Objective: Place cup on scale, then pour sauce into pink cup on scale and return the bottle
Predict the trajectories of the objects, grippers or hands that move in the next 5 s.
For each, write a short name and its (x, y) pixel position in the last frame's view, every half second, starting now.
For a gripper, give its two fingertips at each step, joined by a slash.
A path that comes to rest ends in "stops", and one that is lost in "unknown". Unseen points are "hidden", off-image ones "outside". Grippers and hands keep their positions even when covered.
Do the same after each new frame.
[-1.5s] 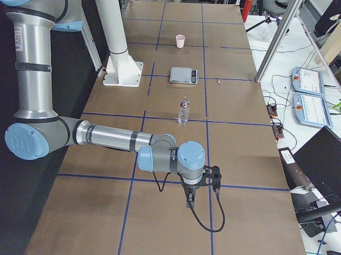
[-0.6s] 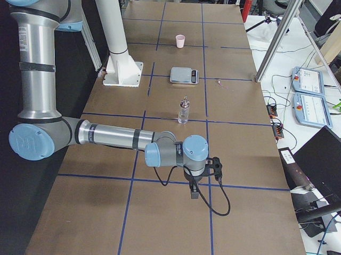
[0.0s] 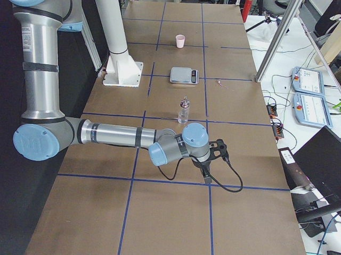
pink cup: (180, 41) (180, 41) (180, 41) (180, 41) (180, 41) (180, 41) (181, 41) (182, 40) (186, 45) (190, 55) (189, 60)
robot's left gripper: outside outside (198, 10)/(193, 12) (185, 30)/(182, 34) (183, 34)/(182, 37) (182, 35)/(181, 38) (182, 37)/(181, 38) (182, 36)/(182, 36) (189, 39)/(189, 39) (192, 49)/(192, 50) (188, 57)/(188, 57)
robot's right gripper: (202, 162)/(207, 179) (203, 154)/(208, 171) (201, 153)/(206, 171) (200, 155)/(204, 172) (198, 155)/(203, 173) (198, 156)/(203, 174) (198, 156)/(203, 174) stops

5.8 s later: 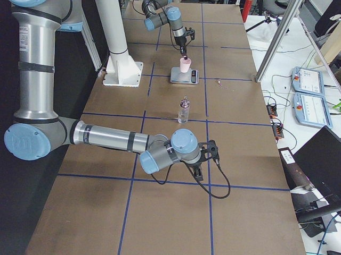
robot's left gripper: (186, 60)/(186, 60) (185, 60)/(185, 60) (184, 61)/(184, 62) (184, 61)/(184, 62) (184, 55)/(183, 61) (190, 43)/(188, 49) (202, 24)/(198, 30) (205, 2)/(202, 8) outside outside outside
robot's right gripper: (196, 157)/(200, 175) (196, 157)/(201, 175) (196, 157)/(201, 175) (196, 157)/(201, 175) (197, 156)/(201, 174) (197, 155)/(201, 173) (199, 141)/(201, 160) (196, 122)/(197, 140) (187, 101)/(187, 117) (172, 95)/(171, 110) (170, 101)/(168, 114)

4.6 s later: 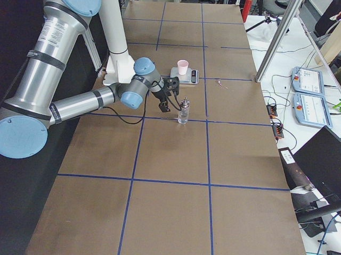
clear glass sauce bottle: (184, 111) (184, 111) (184, 111) (184, 111) (184, 111) (184, 111) (184, 111) (185, 111) (188, 108) (192, 104) (196, 100)
robot's right gripper: (170, 97)/(169, 111) (171, 104)/(170, 116) (177, 109)/(177, 121) (180, 108)/(179, 119) (181, 108)/(180, 119) (182, 107)/(182, 118) (183, 107)/(183, 118) (185, 108)/(185, 118) (188, 105)/(189, 112) (195, 97)/(197, 104) (197, 97)/(200, 102)

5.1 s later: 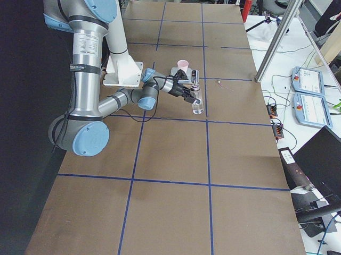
clear glass sauce bottle: (197, 99) (194, 89) (192, 79) (190, 72) (192, 71) (194, 72) (195, 71) (196, 69) stops
robot's right gripper: (197, 97)/(200, 102) (197, 94)/(201, 96) (192, 80)/(196, 79) (189, 74)/(192, 69) (190, 72)/(193, 66) (193, 75)/(196, 68) (195, 76)/(197, 69) (196, 73)/(198, 65) stops

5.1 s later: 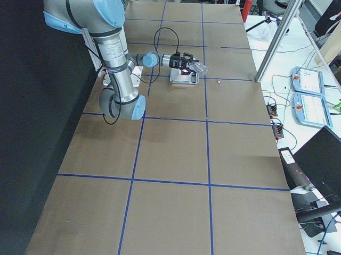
clear glass sauce bottle: (197, 67) (197, 67) (197, 67) (197, 68) (197, 68) (195, 68) (193, 68) (190, 68) (188, 74) (187, 83) (187, 92)
robot's right gripper: (197, 71)/(199, 62) (197, 71)/(199, 62) (197, 71)/(199, 62) (197, 72)/(199, 63) (197, 72)/(199, 63) (196, 70)/(199, 62) (194, 70)/(196, 64) (190, 69)/(193, 71) (188, 69)/(191, 74) (187, 87)/(189, 93) (188, 96)/(189, 103)

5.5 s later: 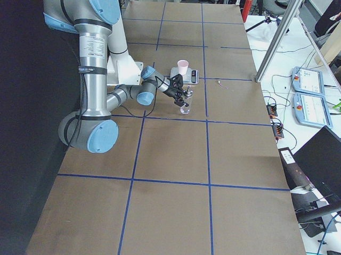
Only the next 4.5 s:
robot's right gripper: (187, 99)/(188, 106) (187, 102)/(188, 109) (187, 102)/(187, 109) (187, 102)/(187, 110) (186, 100)/(187, 110) (184, 101)/(185, 112) (178, 101)/(178, 112) (172, 104)/(172, 114) (179, 112)/(180, 123) (191, 131)/(194, 145)

